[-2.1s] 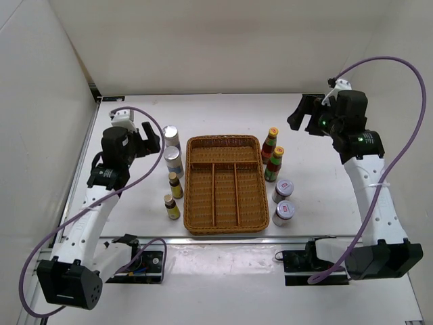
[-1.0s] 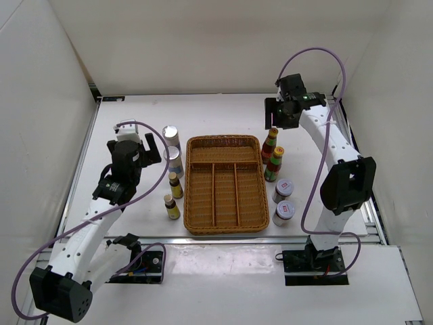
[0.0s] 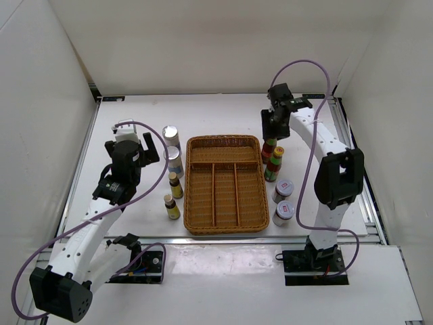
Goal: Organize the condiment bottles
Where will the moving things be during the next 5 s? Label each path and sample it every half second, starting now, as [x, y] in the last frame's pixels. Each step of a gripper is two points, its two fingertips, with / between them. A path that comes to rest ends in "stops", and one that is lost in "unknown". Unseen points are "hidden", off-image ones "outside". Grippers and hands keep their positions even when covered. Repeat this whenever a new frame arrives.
red sauce bottle with yellow cap: [269, 146] [262, 142] [255, 139] [248, 137] [244, 145] stops
red sauce bottle with yellow cap: [274, 165] [274, 165] [274, 165] [274, 165] [274, 165] [274, 164] [275, 164] [277, 164] [275, 126] [231, 128] [214, 138]
robot's right gripper: [265, 139]/[277, 139] [270, 140]/[280, 139] [271, 116]/[283, 114] [242, 132]/[252, 129] [237, 143]/[251, 139] [260, 120]/[286, 118] [271, 158]/[293, 159] [274, 157]/[284, 158] [272, 116]/[284, 115] [216, 125]/[226, 120] [209, 129]/[217, 125]

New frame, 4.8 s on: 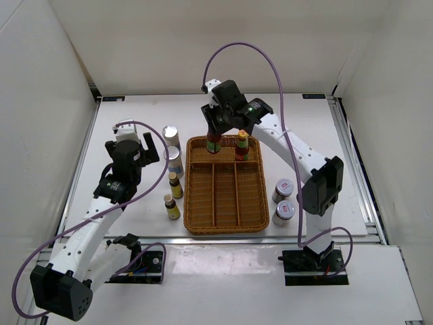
dark jar with white lid: [283, 191] [283, 191] [283, 191] [283, 191] [283, 191] [283, 191] [278, 187] [263, 177] [251, 178] [249, 179] [247, 179]
robot's right gripper: [210, 130]/[219, 125] [209, 137]/[217, 133] [207, 138]/[220, 132] [219, 113]/[243, 105] [284, 156]/[309, 160] [274, 183]/[297, 191] [279, 183]/[296, 187] [266, 163]/[282, 166] [244, 171]/[260, 171] [243, 167]/[266, 167] [271, 182]/[296, 190]

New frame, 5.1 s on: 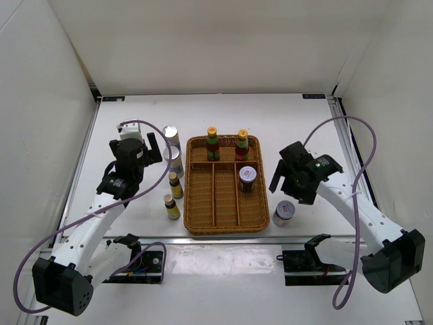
dark jar with white lid: [283, 213] [285, 214] [282, 199] [257, 208] [252, 206] stops
white shaker with blue label: [174, 162] [174, 162] [174, 162] [174, 162] [174, 162] [174, 162] [174, 162] [174, 162] [176, 163] [176, 164] [182, 154]
robot's left gripper: [131, 151]/[154, 147] [128, 150]/[152, 146] [127, 150]/[151, 145] [127, 150]/[152, 146] [135, 152]/[158, 149] [155, 140]/[178, 138] [159, 140]/[181, 137] [165, 148]/[184, 145] [168, 156]/[185, 155] [165, 161]/[184, 160] [164, 139]/[181, 139]
robot's right gripper: [274, 191]/[298, 201] [277, 209]/[294, 220] [276, 195]/[292, 204] [245, 206]/[262, 207] [240, 200]/[264, 201] [239, 194]/[264, 193] [239, 196]/[264, 194] stops

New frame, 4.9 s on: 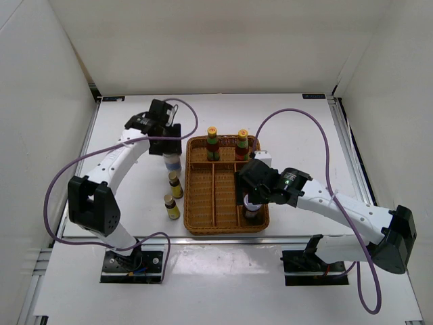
white shaker with blue label: [172, 156] [208, 151] [222, 161] [225, 168] stops
white shaker with blue label: hidden hidden [173, 142] [173, 142] [173, 142] [173, 142] [173, 142] [173, 142] [175, 120] [203, 144] [225, 188]
robot's left gripper: [163, 154]/[180, 153] [192, 132]/[210, 135] [214, 154]/[231, 159] [217, 164]/[235, 170] [196, 113]/[221, 117] [153, 125]/[174, 123] [161, 137]/[182, 136] [165, 135]/[179, 134] [162, 114]/[177, 114] [192, 124]/[207, 129] [217, 173]/[230, 180]
robot's right gripper: [238, 198]/[263, 196] [247, 193]/[272, 194] [261, 191]/[286, 196] [262, 192]/[288, 197] [262, 192]/[288, 197] [262, 192]/[288, 197] [261, 192]/[286, 196] [259, 192]/[285, 195] [258, 192]/[283, 196] [261, 189]/[286, 194] [263, 189]/[288, 194]

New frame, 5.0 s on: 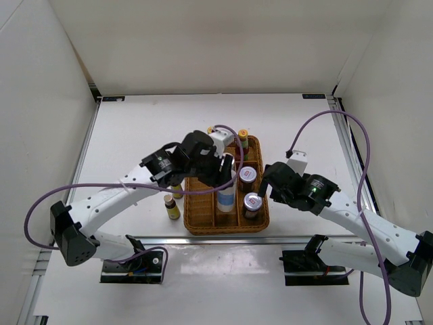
small yellow-label bottle: [176, 186] hidden hidden hidden [176, 186] [177, 186] [188, 156] [199, 165] [202, 169] stops
robot's left gripper: [220, 176]/[233, 184] [223, 187]/[236, 195] [221, 159]/[242, 173] [172, 159]/[197, 161] [167, 174]/[189, 173] [171, 177]/[179, 177] [178, 148]/[187, 148] [196, 156]/[204, 157] [191, 159]/[213, 162] [158, 159]/[183, 159] [159, 200]/[182, 198]

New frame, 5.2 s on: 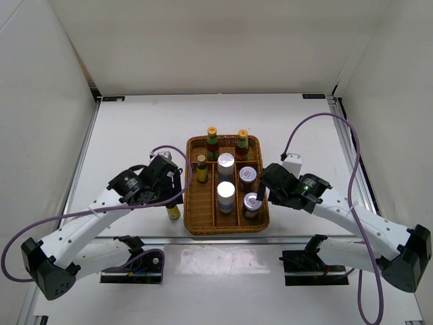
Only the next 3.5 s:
small yellow-label bottle: [172, 207] [173, 206] [175, 203] [186, 196] [201, 191] stops
robot's left gripper: [163, 202]/[181, 200] [166, 203]/[178, 202] [168, 201]/[177, 200] [180, 180]/[189, 180] [194, 187]/[203, 188] [189, 189]/[213, 191] [156, 153]/[183, 154] [112, 159]/[138, 154]

